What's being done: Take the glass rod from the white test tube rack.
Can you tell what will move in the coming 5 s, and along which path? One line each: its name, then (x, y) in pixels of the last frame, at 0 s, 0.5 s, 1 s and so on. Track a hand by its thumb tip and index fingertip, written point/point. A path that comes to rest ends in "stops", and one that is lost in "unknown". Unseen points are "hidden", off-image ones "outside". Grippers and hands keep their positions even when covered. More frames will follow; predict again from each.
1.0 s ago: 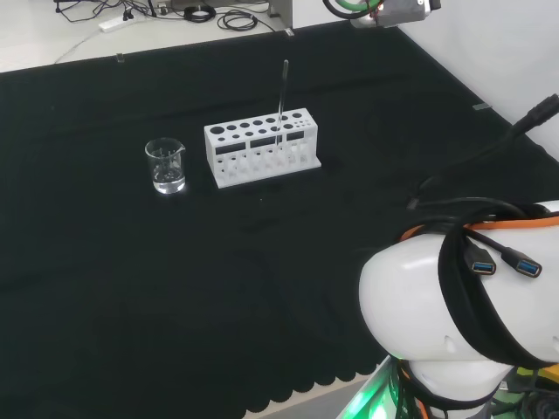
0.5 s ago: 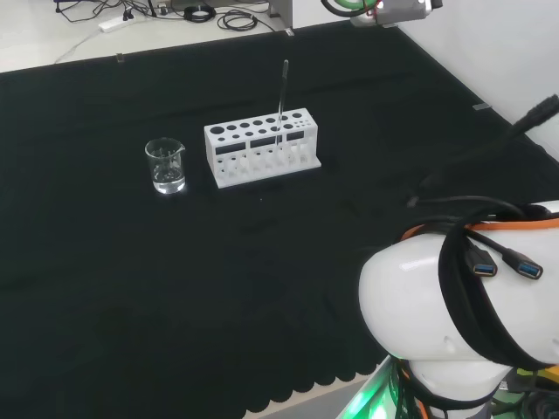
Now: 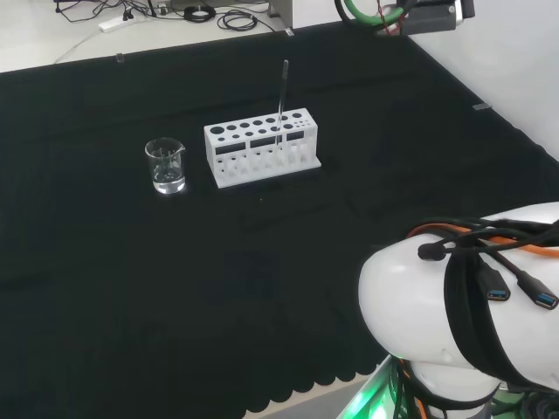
five-fingered robot hand: outside outside outside outside outside outside outside outside (266, 17)/(273, 3) (271, 13)/(278, 1) (272, 28)/(275, 10)

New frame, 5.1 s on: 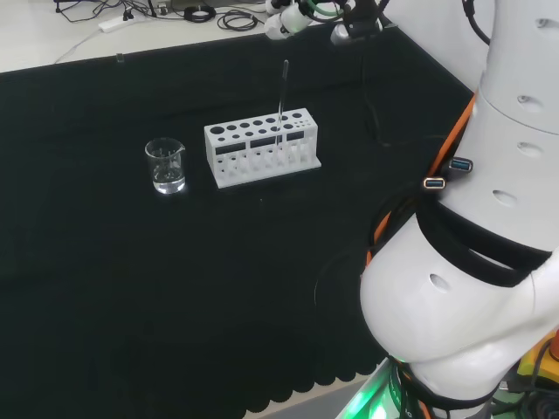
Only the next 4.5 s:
glass rod: (281, 109) (281, 109) (281, 109) (281, 109) (281, 109) (281, 109) (280, 103) (279, 84) (279, 68) (279, 52)
five-fingered robot hand: (272, 31)/(274, 12) (273, 48)/(276, 29) (275, 59)/(278, 42) (277, 68)/(279, 53) (280, 69)/(279, 58) (284, 69)/(279, 61) (286, 63)/(278, 55) (286, 42)/(274, 32) (286, 24)/(275, 18) (286, 7)/(276, 5)

